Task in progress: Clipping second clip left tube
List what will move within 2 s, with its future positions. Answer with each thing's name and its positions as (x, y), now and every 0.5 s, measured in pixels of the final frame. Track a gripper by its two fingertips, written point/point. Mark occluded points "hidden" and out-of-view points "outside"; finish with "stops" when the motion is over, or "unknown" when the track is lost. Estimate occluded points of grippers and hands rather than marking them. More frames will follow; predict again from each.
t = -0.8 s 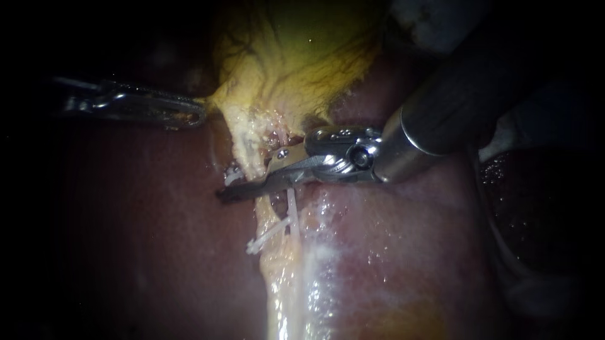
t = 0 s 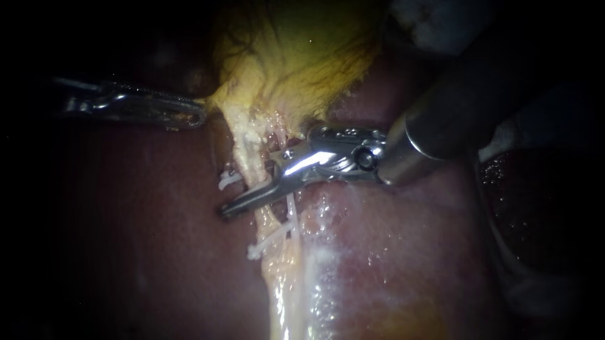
white surgical clip: (248, 191) (265, 215) (264, 244) (255, 247) (247, 250)
right gripper: (221, 213)/(224, 178) (244, 243)/(238, 204) (251, 274)/(236, 239) (236, 270)/(227, 246) (222, 265)/(217, 254)

